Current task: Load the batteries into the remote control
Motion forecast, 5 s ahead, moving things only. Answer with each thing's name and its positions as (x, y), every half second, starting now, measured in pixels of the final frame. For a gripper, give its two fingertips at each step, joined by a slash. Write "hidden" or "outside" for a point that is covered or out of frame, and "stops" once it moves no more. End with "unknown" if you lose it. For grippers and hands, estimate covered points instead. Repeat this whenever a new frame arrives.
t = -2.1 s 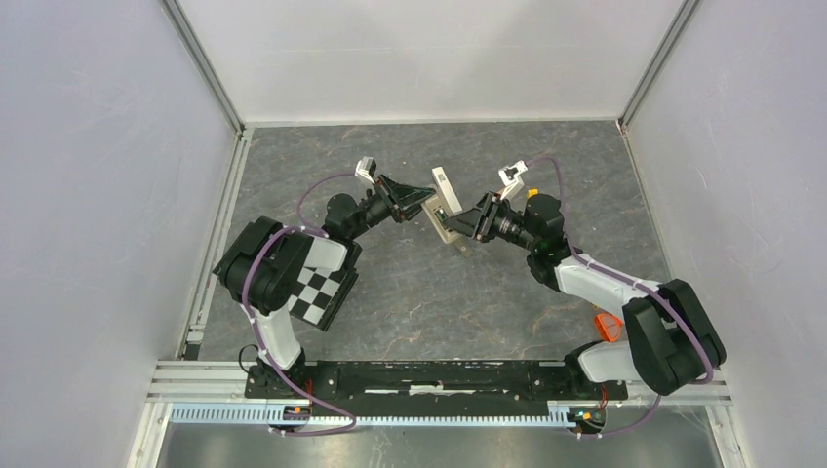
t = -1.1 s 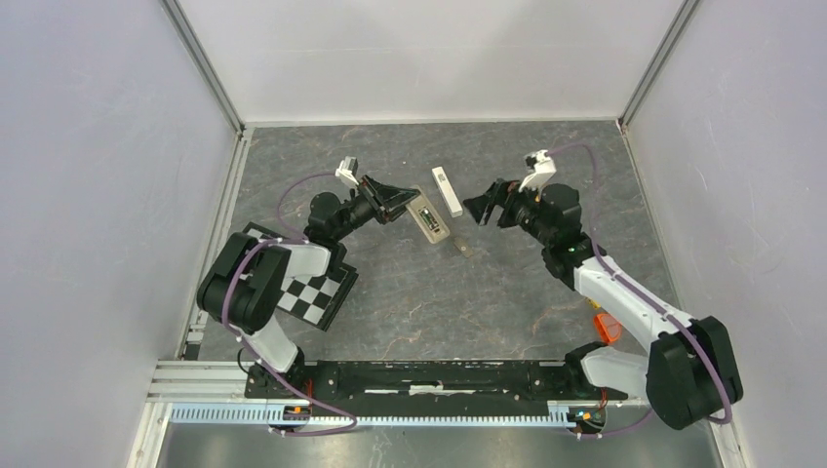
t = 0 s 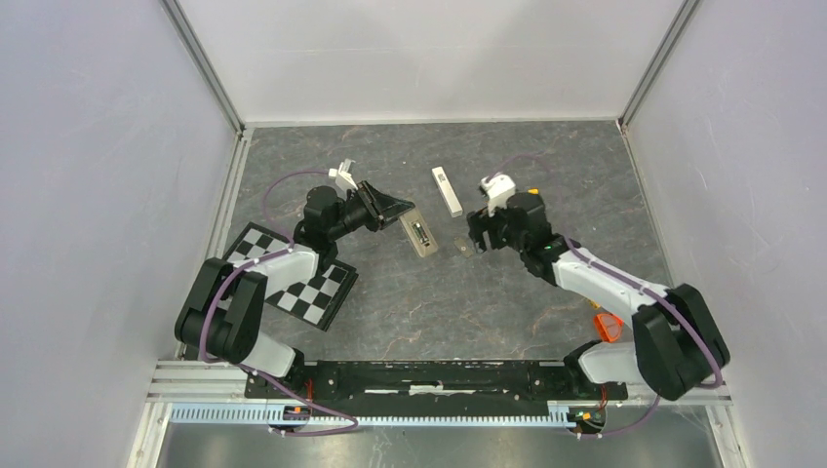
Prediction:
beige remote control: (419, 233) (417, 235) (432, 262) (433, 264) (423, 268) stops
small beige battery cover: (463, 246) (463, 246) (463, 246) (463, 246) (463, 246) (463, 246) (463, 246) (465, 244) (470, 238) (475, 230) (467, 208)
black battery: (421, 235) (420, 239) (436, 264) (438, 267) (428, 270) stops
robot's left gripper: (411, 207)/(413, 205) (411, 210)/(414, 207) (430, 242)/(433, 239) (423, 249)/(433, 238) (401, 259)/(420, 239) (380, 267)/(406, 250) (367, 254)/(396, 240) (359, 248)/(389, 234) (361, 244)/(390, 231) (394, 230)/(419, 228) (425, 206)/(445, 213)
robot's right gripper: (471, 233)/(498, 218) (461, 242)/(476, 236) (454, 239)/(469, 236) (458, 244)/(473, 242) (455, 239)/(463, 240) (459, 230)/(464, 232) (455, 235)/(458, 236) (455, 236)/(455, 236) (457, 237)/(457, 237) (466, 222)/(466, 222) (465, 198)/(465, 198)

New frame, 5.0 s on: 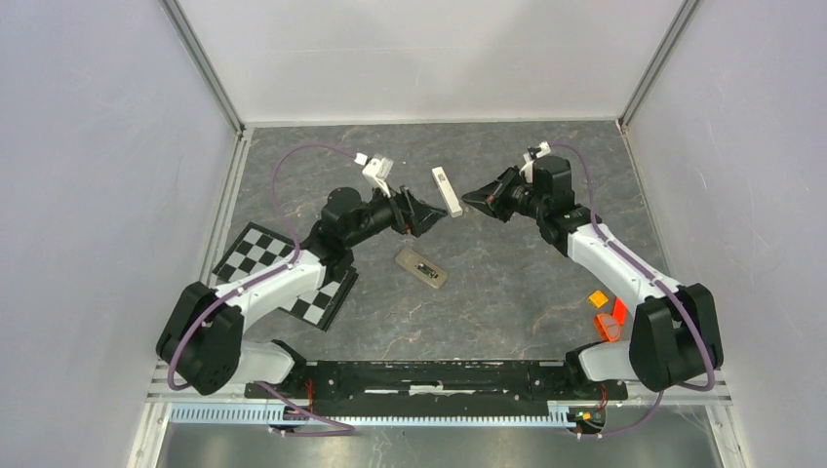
small beige battery cover: (467, 207) (461, 195) (463, 194) (465, 195) (466, 195) hidden hidden hidden hidden (477, 168) (474, 160)
robot's left gripper: (427, 203)/(446, 210) (446, 197)/(464, 209) (456, 198)/(465, 205) (462, 200)/(470, 205) (469, 202)/(469, 202) (461, 191)/(461, 191) (457, 175)/(457, 175) (460, 173)/(460, 173) (451, 164)/(469, 187) (432, 175)/(455, 184) (447, 153)/(444, 143)
robot's right gripper: (464, 197)/(464, 197) (461, 185)/(461, 185) (462, 184)/(462, 184) (465, 185)/(465, 185) (467, 185)/(467, 185) (471, 180)/(476, 190) (469, 174)/(474, 185) (466, 169)/(470, 178) (465, 174)/(465, 174) (478, 173)/(478, 173) (481, 160)/(481, 160)

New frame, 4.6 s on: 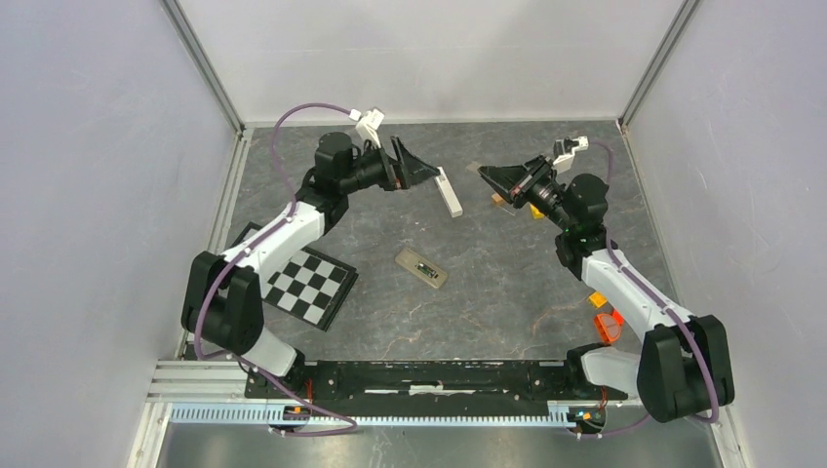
small beige battery cover: (477, 168) (473, 157) (469, 161) (462, 172) (456, 186) (452, 196) (449, 198) (448, 201) (446, 220) (437, 247) (428, 270)
robot's left gripper: (422, 173)/(440, 172) (452, 154)/(445, 142) (464, 160)/(460, 153) (459, 164)/(459, 164) (453, 185)/(453, 185) (449, 189)/(449, 189) (447, 191)/(447, 191) (445, 192)/(445, 192) (428, 206)/(440, 196) (389, 246)/(411, 235) (386, 259)/(408, 248)
robot's right gripper: (480, 170)/(480, 170) (480, 161)/(480, 161) (472, 165)/(472, 165) (468, 175)/(472, 177) (463, 189)/(468, 192) (456, 205)/(461, 210) (451, 204)/(453, 207) (451, 204)/(451, 204) (452, 222)/(452, 222) (437, 266)/(437, 266) (433, 275)/(433, 275)

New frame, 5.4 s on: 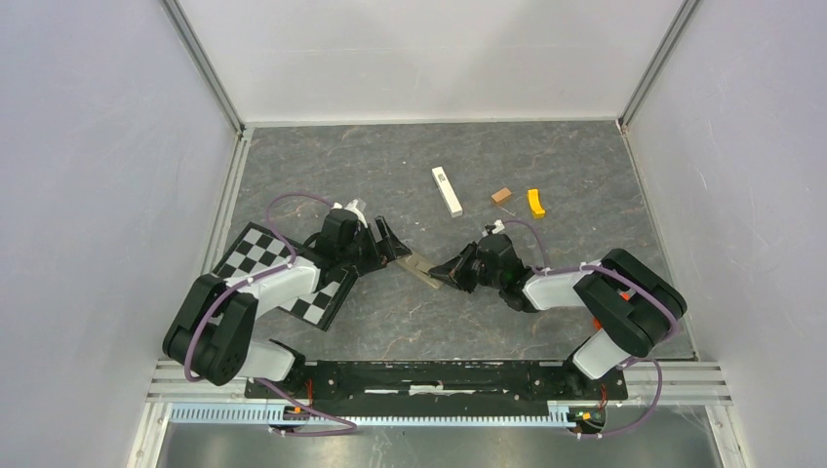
robot's left gripper: (387, 263)/(409, 252) (387, 263)/(410, 252) (388, 264)/(410, 253) (387, 264)/(410, 253) (386, 263)/(408, 252) (386, 263)/(408, 252) (365, 248)/(390, 236) (336, 236)/(364, 221) (339, 239)/(367, 225) stops
robot's right gripper: (432, 272)/(432, 272) (433, 272)/(433, 272) (427, 271)/(430, 275) (427, 268)/(435, 278) (430, 267)/(432, 268) (431, 268)/(432, 269) (409, 242)/(435, 236) (410, 278)/(430, 253) (423, 267)/(434, 255) (415, 216)/(430, 209) (410, 214)/(436, 204)

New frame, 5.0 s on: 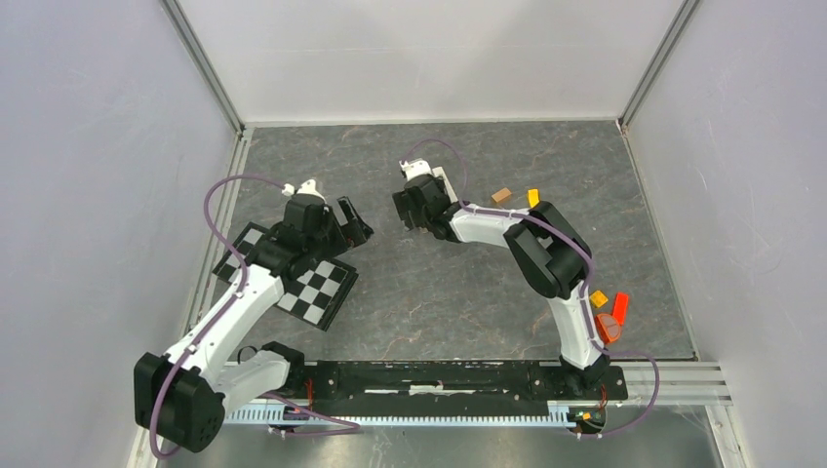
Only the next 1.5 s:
robot's left gripper: (340, 244)/(370, 230) (317, 236)/(350, 226) (253, 235)/(292, 226) (247, 264)/(286, 258)
robot's right gripper: (410, 214)/(436, 204) (466, 211)/(503, 203) (575, 195)/(623, 206) (606, 208)/(655, 222)

